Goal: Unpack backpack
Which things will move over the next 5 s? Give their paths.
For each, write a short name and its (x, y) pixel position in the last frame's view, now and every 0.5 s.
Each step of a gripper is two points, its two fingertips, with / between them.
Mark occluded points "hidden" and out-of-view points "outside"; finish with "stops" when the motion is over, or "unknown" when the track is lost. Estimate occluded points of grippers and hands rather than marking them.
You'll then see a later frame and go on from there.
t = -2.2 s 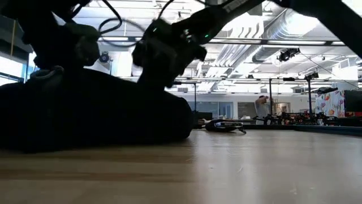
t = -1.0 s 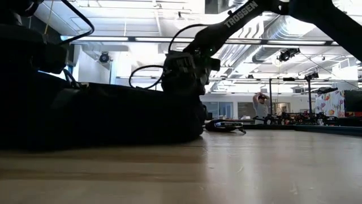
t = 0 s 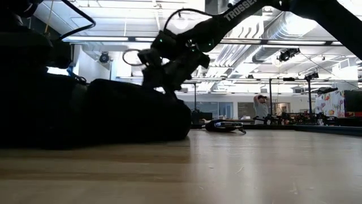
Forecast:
black backpack: (90, 112) (90, 112) (88, 103) (84, 101) (91, 104) (93, 106) (85, 107) (77, 111) (75, 111) stops
white mesh pouch with teal trim: hidden hidden hidden (107, 82) (110, 82) (113, 72) (128, 37) (158, 27) (187, 63) (217, 99) (237, 123)
robot's left gripper: (43, 118)/(43, 118) (47, 126)/(47, 126) (63, 116)/(63, 116) (50, 134)/(50, 133) (51, 107)/(49, 106) (76, 106)/(75, 105) (48, 135)/(48, 135) (24, 130)/(24, 130) (7, 75)/(7, 73) (97, 40)/(98, 37) (124, 111)/(126, 110)
robot's right gripper: (135, 102)/(144, 114) (118, 109)/(124, 116) (114, 58)/(114, 58) (117, 47)/(117, 47) (125, 53)/(125, 53) (119, 37)/(119, 37) outside outside (203, 51)/(203, 51) (229, 72)/(229, 72) (228, 106)/(228, 108)

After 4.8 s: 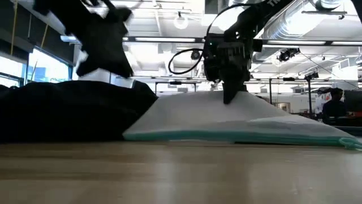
white mesh pouch with teal trim: (235, 121) (240, 127) (244, 131) (244, 131) (243, 132) (234, 132) (224, 132) (214, 131) (214, 124) (226, 104) (235, 88)
robot's left gripper: (131, 78)/(133, 77) (95, 121)/(97, 121) (138, 42)/(139, 40) (152, 8)/(153, 6) (161, 34)/(161, 31) (214, 81)/(216, 78) (214, 144)/(217, 142) (220, 136)/(222, 134) (229, 33)/(229, 33) (238, 5)/(238, 4) (232, 16)/(240, 2)
robot's right gripper: (226, 104)/(226, 104) (229, 90)/(229, 97) (249, 44)/(240, 56) (348, 13)/(320, 40) outside/(336, 96) (356, 141)/(319, 129) (331, 145)/(303, 130) (300, 143)/(287, 134) (290, 101)/(290, 101) (262, 6)/(262, 6) (243, 9)/(243, 9)

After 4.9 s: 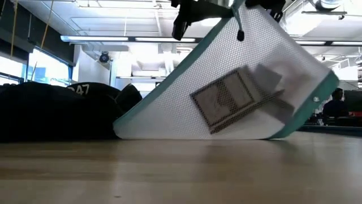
white mesh pouch with teal trim: (235, 88) (236, 89) (242, 94) (245, 95) (248, 93) (238, 91) (223, 89) (213, 88) (217, 91) (233, 95) (219, 105)
purple packet: (267, 93) (268, 100) (271, 111) (275, 112) (281, 110) hidden hidden hidden (223, 109) (235, 110) hidden
playing card box: (228, 99) (228, 106) (232, 112) (234, 112) (241, 112) (239, 115) (234, 118) (229, 122) (221, 124) (229, 127) hidden
robot's left gripper: (234, 12)/outside (226, 30)/(227, 28) (234, 13)/(234, 13) (234, 15)/(234, 15) (189, 76)/(189, 76) (99, 103)/(99, 103) (60, 74)/(60, 74) (149, 40)/(150, 38) (195, 90)/(208, 83) (209, 116)/(212, 114) (214, 98)/(214, 98)
robot's right gripper: (244, 7)/(244, 7) (243, 11)/(243, 11) (251, 24)/(251, 25) (250, 53)/(243, 57) (257, 35)/(257, 35) (274, 29)/(274, 29) (267, 34)/(267, 34) (256, 42)/(256, 42) (276, 46)/(276, 46) (293, 57)/(293, 57) (271, 96)/(268, 96)

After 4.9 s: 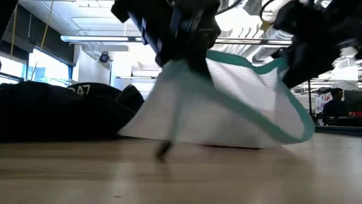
white mesh pouch with teal trim: (221, 105) (218, 104) (226, 106) (208, 109) (178, 112) (173, 113) (164, 113) (164, 113) (165, 112) (167, 109) (169, 106)
purple packet: hidden hidden hidden hidden hidden hidden hidden (233, 105) (242, 110) (256, 118) (270, 126)
robot's left gripper: (214, 99)/(214, 99) (206, 106)/(206, 106) (228, 91)/(228, 91) (209, 104)/(209, 104) (165, 125)/(165, 125) (162, 142)/(162, 142) (161, 145)/(161, 145) (161, 145)/(161, 145) (167, 137)/(167, 137) (177, 101)/(177, 101) (175, 99)/(175, 99)
robot's right gripper: (276, 91)/(274, 91) (288, 71)/(281, 75) (275, 55)/(272, 72) (229, 107)/(241, 117) (203, 102)/(214, 109) (191, 110)/(206, 114) (197, 129)/(209, 130) (214, 122)/(214, 123) (314, 79)/(314, 79) (321, 123)/(321, 123) (289, 127)/(294, 128)

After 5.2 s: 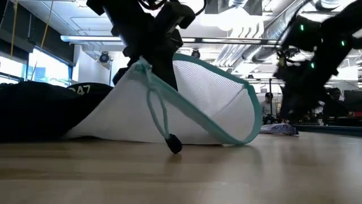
white mesh pouch with teal trim: (170, 105) (165, 105) (160, 106) (155, 106) (150, 104) (147, 102) (144, 104) (142, 108) stops
playing card box: hidden hidden hidden (196, 138) (203, 137) (208, 136) (204, 136) (201, 135) (208, 135) stops
robot's left gripper: (175, 95)/(175, 95) (159, 90)/(159, 90) (162, 90)/(162, 90) (148, 95)/(148, 95) (151, 91)/(151, 91) (153, 90)/(153, 90) (148, 96)/(148, 96) (143, 105)/(143, 105) (145, 104)/(145, 104) (142, 105)/(142, 105) (141, 106)/(141, 106)
robot's right gripper: (280, 118)/(289, 121) (277, 37)/(266, 56) (212, 82)/(212, 86) (215, 136)/(215, 136) (223, 93)/(225, 95) (178, 73)/(201, 93) (181, 109)/(208, 121) (193, 130)/(219, 136) (181, 101)/(204, 113) (181, 126)/(205, 129) (185, 133)/(209, 133)

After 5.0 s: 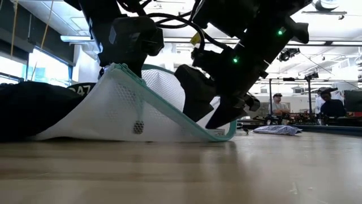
white mesh pouch with teal trim: (141, 108) (140, 108) (135, 106) (131, 106) (132, 106) (134, 106) (134, 106) (140, 103) (149, 102) (160, 101) (174, 99)
playing card box: (205, 135) (201, 135) (198, 126) (194, 119) (190, 119) (209, 113) (283, 96) (285, 103) (259, 116) hidden hidden
robot's left gripper: (141, 106)/(141, 106) (141, 106)/(141, 106) (139, 106)/(139, 106) (138, 107)/(138, 107) (137, 106)/(137, 106) (139, 106)/(139, 106) (140, 106)/(140, 106) (152, 100)/(152, 100) (163, 94)/(163, 94) (177, 86)/(177, 86) (189, 81)/(189, 81)
robot's right gripper: (185, 133)/(209, 133) (174, 113)/(198, 115) (165, 132)/(192, 134) (166, 129)/(191, 130) (178, 132)/(200, 132) (203, 116)/(206, 116) (303, 66)/(303, 68) (277, 111)/(279, 112) (255, 116)/(260, 118) (239, 95)/(244, 102) (234, 53)/(232, 68)

